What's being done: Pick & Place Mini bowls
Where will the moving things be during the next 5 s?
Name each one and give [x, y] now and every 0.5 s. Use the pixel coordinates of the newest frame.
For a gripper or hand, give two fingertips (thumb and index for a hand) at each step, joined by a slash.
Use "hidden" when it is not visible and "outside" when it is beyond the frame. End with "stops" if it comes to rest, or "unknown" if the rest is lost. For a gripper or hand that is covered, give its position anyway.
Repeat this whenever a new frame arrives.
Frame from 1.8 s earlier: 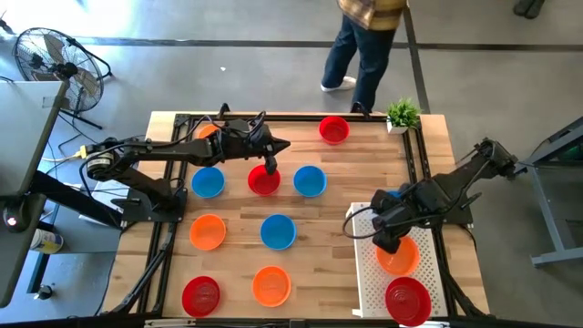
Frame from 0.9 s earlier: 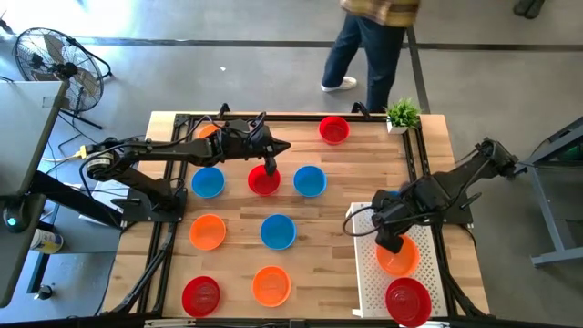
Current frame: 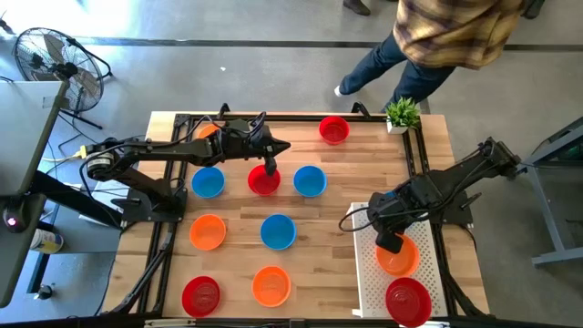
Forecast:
robot's left gripper: [290, 144]/[291, 145] [290, 144]/[291, 145] [291, 143]/[291, 143] [289, 146]/[290, 147] [289, 147]/[289, 147] [270, 150]/[271, 151] [255, 156]/[257, 159] [233, 154]/[239, 161] [226, 138]/[233, 143] [223, 140]/[228, 144] [229, 144]/[229, 144]
robot's right gripper: [390, 228]/[390, 228] [390, 228]/[390, 228] [371, 210]/[371, 210] [341, 186]/[341, 186] [339, 169]/[339, 169] stops

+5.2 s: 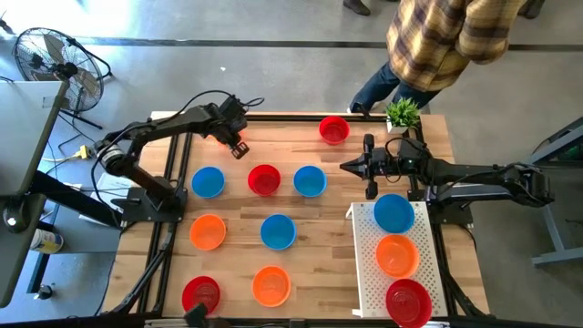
orange mini bowl: [227, 132] [268, 134] [299, 141] [308, 151] [307, 151] [306, 152] [305, 152] [310, 150] [317, 148] [329, 150] [347, 159]
robot's left gripper: [239, 140]/[239, 140] [278, 147]/[278, 147] [297, 159]/[297, 159] [303, 165]/[303, 165] [300, 167]/[300, 167] [300, 166]/[300, 166] [301, 165]/[301, 167] [301, 160]/[298, 170] [302, 156]/[301, 166] [289, 149]/[289, 152] [271, 151]/[272, 154]
robot's right gripper: [340, 166]/[340, 166] [351, 153]/[351, 153] [344, 142]/[345, 141] [326, 143]/[330, 140] [320, 145]/[324, 142] [317, 150]/[320, 148] [318, 147]/[318, 147] [321, 144]/[321, 144] [330, 138]/[330, 138] [334, 138]/[334, 138] [348, 140]/[348, 140]

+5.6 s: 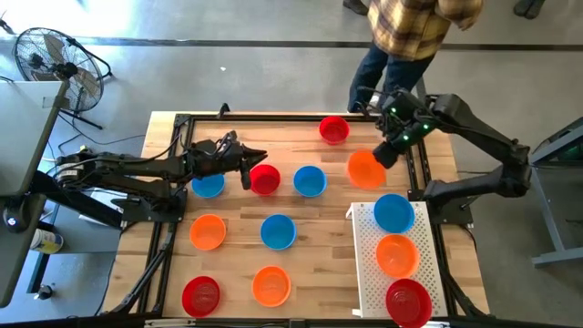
orange mini bowl: [367, 169] [385, 194] [399, 224] [402, 247] [400, 249] [398, 253] stops
person's hand: outside [456, 23]/[452, 29] [476, 51]/[484, 59] outside outside outside outside outside outside outside outside
robot's right gripper: [376, 161]/[376, 161] [395, 186]/[395, 186] [410, 215]/[410, 215] [417, 238]/[417, 238] [413, 234]/[413, 234] [410, 240]/[410, 240] [411, 242]/[413, 238] [384, 229]/[384, 229] [350, 199]/[350, 199] [322, 176]/[322, 176] [313, 176]/[313, 173]

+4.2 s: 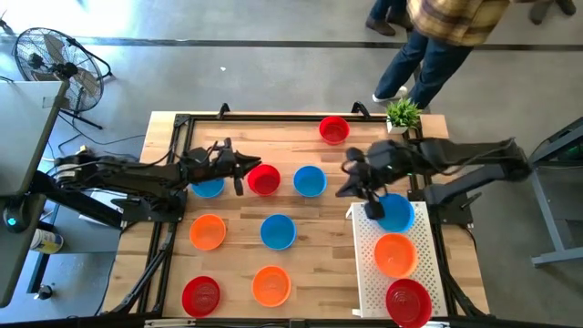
blue mini bowl: [310, 181] [310, 181] [309, 182] [308, 183] [307, 184] [316, 181] [333, 175] [352, 175] [375, 190] [395, 204] [396, 205]
robot's right gripper: [336, 196]/[336, 196] [321, 167]/[321, 167] [312, 178]/[314, 171] [315, 171]/[318, 164] [312, 175]/[314, 171] [311, 175]/[311, 175] [331, 168]/[331, 168] [359, 157]/[359, 157] [378, 176]/[378, 176] [400, 191]/[400, 191] [401, 189]/[401, 189]

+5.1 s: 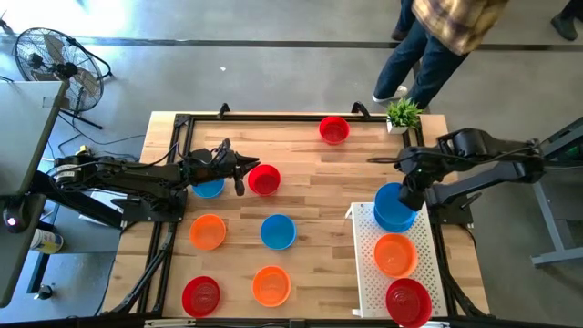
person's hand: outside [457, 63]/[453, 67] outside outside outside outside [490, 54]/[494, 61] [480, 76]/[487, 80] [500, 73]/[507, 76] outside outside
robot's right gripper: [400, 189]/[400, 189] [400, 197]/[400, 197] [399, 199]/[400, 195] [399, 203]/[401, 198] [397, 201]/[400, 193] [394, 198]/[395, 197] [366, 189]/[366, 188] [335, 175]/[335, 175] [320, 175]/[320, 175] [325, 158]/[325, 156] [340, 141]/[349, 138]

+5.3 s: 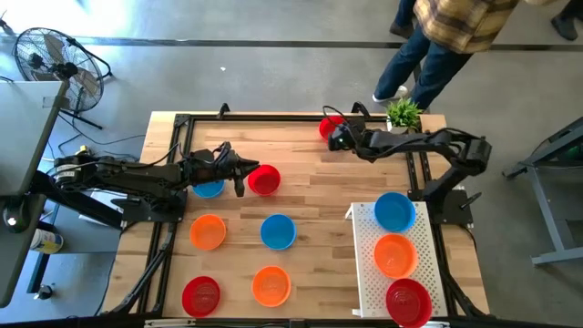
red mini bowl: [333, 129] [332, 138] [330, 146] [328, 154] [344, 164] [359, 174] [360, 176] [361, 175] [359, 174] [356, 172] [354, 170]
robot's right gripper: [343, 135]/[353, 134] [342, 139]/[352, 138] [338, 141]/[343, 141] [342, 148]/[342, 148] [367, 161]/[368, 161] [372, 158]/[377, 155] [348, 171]/[354, 166] [368, 166]/[374, 161] [367, 170]/[373, 166] [367, 169]/[368, 169] [367, 158]/[367, 158]

